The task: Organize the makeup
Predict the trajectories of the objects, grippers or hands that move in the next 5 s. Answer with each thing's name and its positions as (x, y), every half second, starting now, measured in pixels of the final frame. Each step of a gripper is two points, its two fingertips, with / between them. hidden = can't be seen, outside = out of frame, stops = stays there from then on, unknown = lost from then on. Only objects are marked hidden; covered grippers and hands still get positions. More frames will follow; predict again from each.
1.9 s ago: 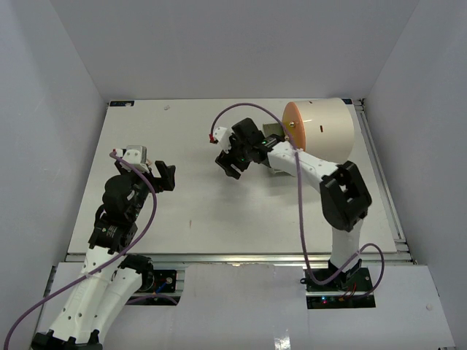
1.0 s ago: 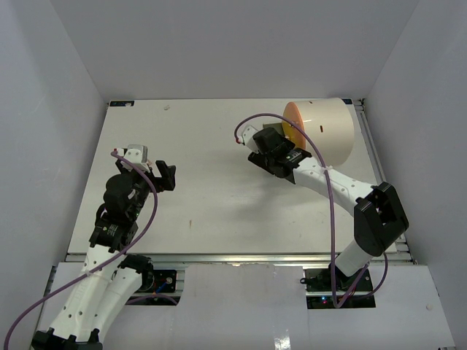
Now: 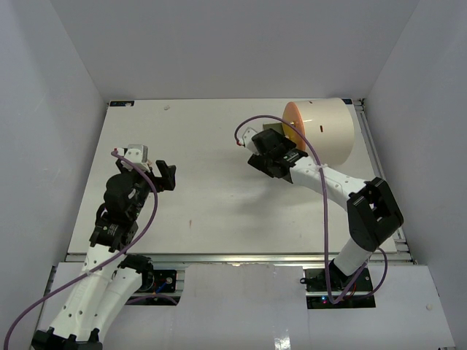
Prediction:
small square makeup compact: (138, 163) hidden hidden (138, 163) (138, 163) (138, 164) (137, 164) (186, 153) (248, 139) (272, 135) (275, 134)
robot's left gripper: (148, 164)/(173, 165) (151, 169)/(174, 167) (140, 168)/(158, 156) (129, 168)/(146, 155) (129, 168)/(146, 156) (127, 168)/(143, 157) (128, 169)/(142, 159) (177, 155)/(190, 145) (259, 118)/(272, 113) (266, 130)/(278, 123) (270, 127)/(284, 120)
robot's right gripper: (273, 164)/(286, 145) (263, 187)/(267, 162) (276, 207)/(277, 182) (276, 206)/(278, 181) (276, 204)/(279, 180) (277, 203)/(279, 179) (277, 202)/(280, 179) (288, 192)/(296, 168) (301, 184)/(313, 164) stops

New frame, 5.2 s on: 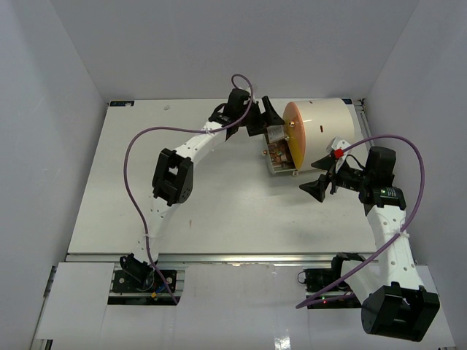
small square makeup compact: (276, 133) (275, 141) hidden hidden hidden hidden hidden hidden (278, 144) hidden hidden
gray-green drawer with gold knob: (277, 149) (277, 149) (277, 149) (277, 149) (277, 149) (277, 149) (277, 149) (277, 149) (277, 149) (281, 148) (291, 147)
robot's left gripper: (268, 130)/(284, 122) (264, 121)/(281, 115) (192, 149)/(210, 146) (174, 164)/(195, 166) (172, 162)/(193, 166) stops
robot's right gripper: (299, 185)/(311, 164) (299, 185)/(311, 165) (281, 190)/(290, 168) (264, 143)/(266, 135) (278, 141)/(279, 135) (280, 144)/(282, 139) (280, 143)/(282, 138) (275, 138)/(278, 132) (253, 162)/(255, 157) (265, 164)/(266, 158) (278, 157)/(280, 151)

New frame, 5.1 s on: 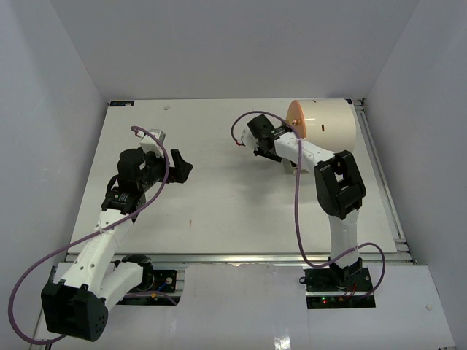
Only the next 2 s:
robot's left gripper: (170, 162)/(191, 165) (169, 162)/(190, 165) (172, 163)/(193, 168) (170, 164)/(191, 173) (171, 168)/(191, 176)
robot's right gripper: (282, 156)/(284, 150) (287, 159)/(289, 153) (305, 168)/(324, 146) (306, 188)/(327, 176) (312, 186)/(335, 180)

